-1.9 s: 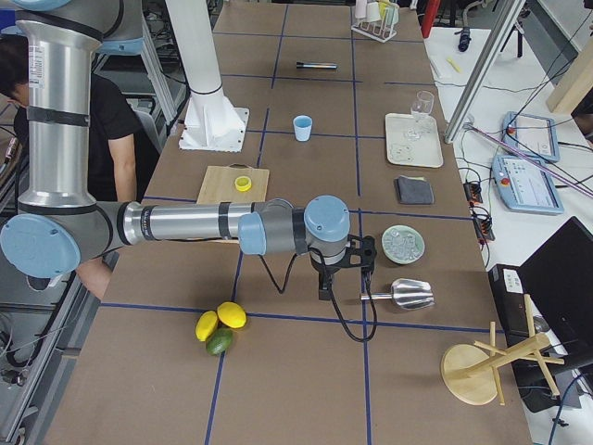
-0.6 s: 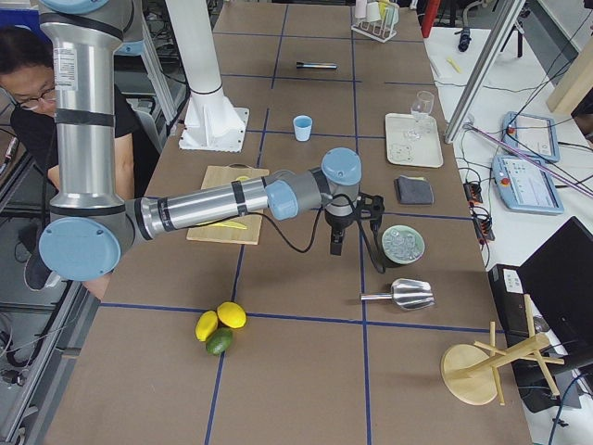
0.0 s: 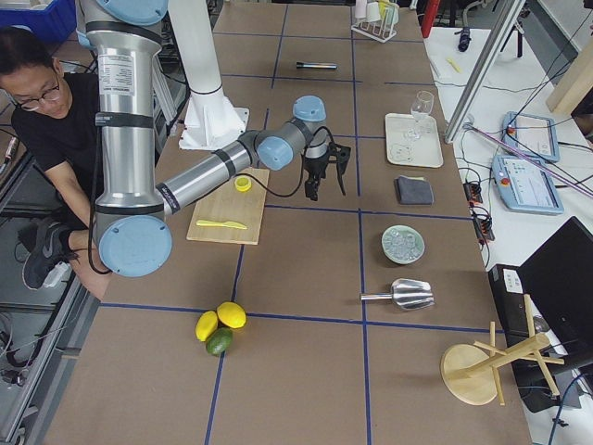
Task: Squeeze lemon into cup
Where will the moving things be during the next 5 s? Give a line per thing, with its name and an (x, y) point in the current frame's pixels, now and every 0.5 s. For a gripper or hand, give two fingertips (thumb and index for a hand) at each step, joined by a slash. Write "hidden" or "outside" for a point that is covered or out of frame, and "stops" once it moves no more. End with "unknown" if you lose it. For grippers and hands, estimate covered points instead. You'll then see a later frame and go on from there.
yellow lemon slice: (243, 183) (243, 183) (243, 183) (243, 183) (243, 183) (243, 183) (243, 183) (244, 183) (245, 182) (246, 177) (257, 166)
robot's right gripper: (322, 179)/(314, 200) (286, 161)/(278, 179) (261, 161)/(253, 179) (250, 168)/(243, 185) (246, 173)/(240, 190) (245, 173)/(239, 190) (246, 175)/(239, 192) (246, 177)/(240, 191) (246, 179)/(241, 190) (244, 177)/(241, 186) (246, 171)/(243, 180)

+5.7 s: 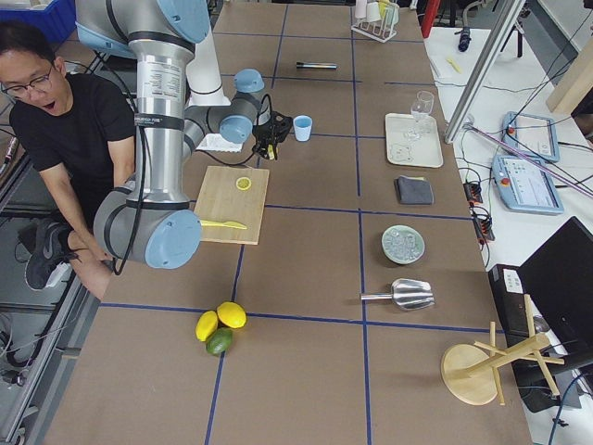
yellow lemon slice: (271, 151) (295, 120) (307, 109) hidden hidden hidden hidden hidden hidden hidden hidden
human hand on the left: (110, 257)/(107, 262) (109, 251)/(106, 260) (112, 248)/(109, 257) (115, 242)/(112, 251) (116, 234)/(114, 243) (112, 223)/(111, 233) (95, 208)/(97, 217) (102, 225)/(99, 235) outside outside outside
human hand on the right: outside (114, 241)/(116, 248) (114, 242)/(116, 249) (116, 239)/(118, 246) (120, 234)/(123, 240) (120, 227)/(123, 233) (108, 216)/(112, 226) (101, 211)/(105, 220) outside outside outside
robot's left gripper: outside outside outside outside outside outside outside (338, 5)/(337, 12) (335, 6)/(335, 15) (330, 33)/(329, 42) (326, 46)/(324, 55)
robot's right gripper: (272, 150)/(267, 159) (297, 115)/(292, 123) (308, 109)/(304, 116) (305, 113)/(302, 119) (303, 114)/(299, 121) (306, 106)/(298, 120) (315, 115)/(307, 129) (337, 140)/(334, 157) (347, 175)/(347, 195) (352, 209)/(353, 236) (355, 217)/(357, 246)

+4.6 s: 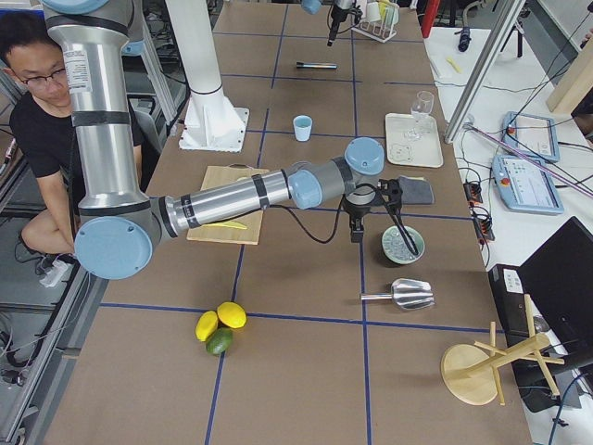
robot's left gripper: (330, 36)/(328, 45) (326, 47)/(324, 56) (324, 53)/(321, 62) (323, 55)/(321, 64) (323, 57)/(320, 66) stops
robot's right gripper: (352, 211)/(354, 239) (356, 218)/(358, 246) (358, 218)/(360, 248) (358, 218)/(361, 247) (358, 218)/(361, 247) (360, 219)/(363, 248) (361, 221)/(365, 250) (361, 220)/(365, 249) (362, 220)/(366, 249) stops

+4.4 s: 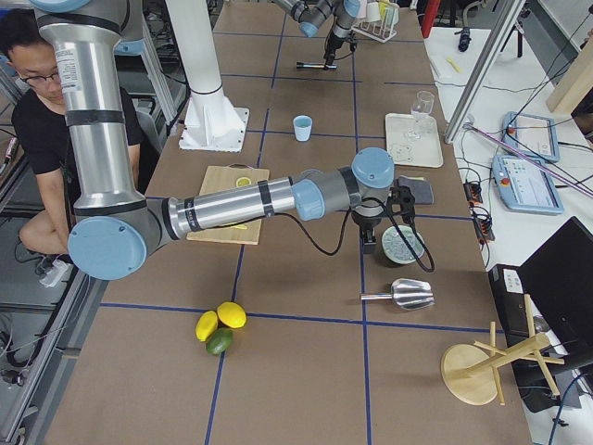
steel muddler with black tip: (316, 66) (316, 66) (316, 66) (316, 66) (316, 65) (316, 65) (316, 64) (321, 62) (331, 59) (341, 56) (344, 58)
robot's left gripper: (324, 59)/(324, 69) (325, 58)/(324, 69) (326, 57)/(325, 68) (326, 56)/(324, 67) (325, 56)/(323, 66) (323, 59)/(322, 66) (323, 61)/(322, 66) (324, 60)/(324, 63) (334, 53)/(333, 56) (352, 45)/(350, 47) (354, 51)/(351, 52)
robot's right gripper: (362, 219)/(366, 249) (364, 217)/(368, 246) (366, 215)/(370, 245) (366, 216)/(371, 245) (366, 216)/(371, 246) (367, 216)/(371, 246) (367, 216)/(371, 246) (367, 216)/(372, 246) (368, 215)/(372, 245) (366, 218)/(369, 248) (356, 239)/(355, 270)

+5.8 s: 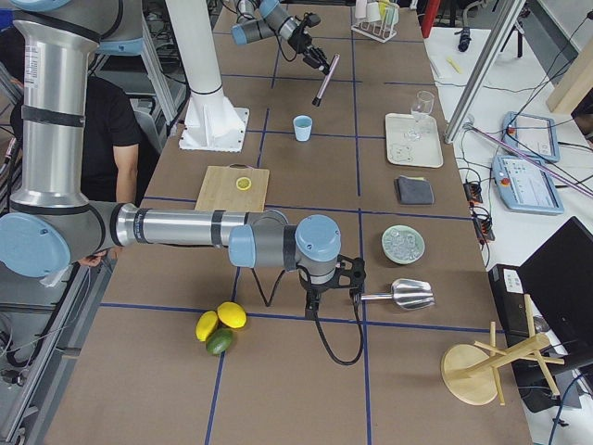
steel muddler with black tip: (326, 80) (316, 94) (314, 101) (313, 107) (315, 106) (320, 95) (330, 79) (341, 60) (342, 53) (333, 56) (325, 59)
human hand on the right: (111, 248)/(115, 258) outside outside outside (127, 196)/(132, 208) outside outside outside outside outside outside
robot's left gripper: (332, 72)/(329, 74) (322, 87)/(319, 89) (317, 92)/(315, 94) (317, 101)/(315, 103) (317, 105)/(315, 107) (324, 90)/(321, 92) (347, 72)/(344, 73) (355, 56)/(353, 58) (345, 44)/(345, 46) (333, 45)/(332, 48) (332, 57)/(331, 61)
robot's right gripper: (318, 278)/(313, 311) (311, 283)/(305, 316) (310, 284)/(303, 317) (307, 283)/(301, 316) (307, 283)/(301, 316) (305, 286)/(298, 319) (302, 293)/(298, 327) (309, 278)/(308, 310) (320, 266)/(321, 297) (323, 263)/(324, 294) (324, 262)/(325, 293)

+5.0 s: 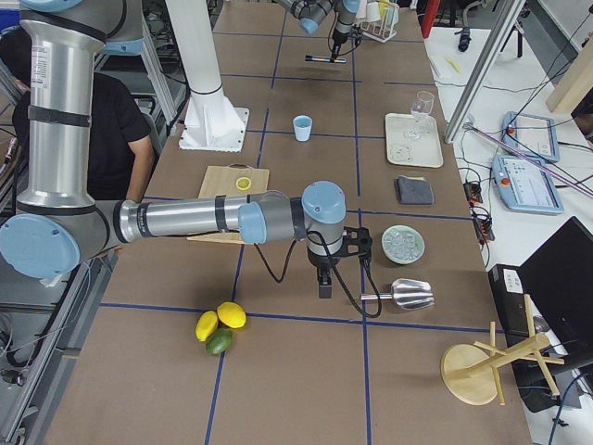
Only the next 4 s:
robot's left gripper: (332, 57)/(331, 61) (331, 58)/(330, 63) (337, 46)/(334, 57) (355, 12)/(351, 22) outside outside outside stops

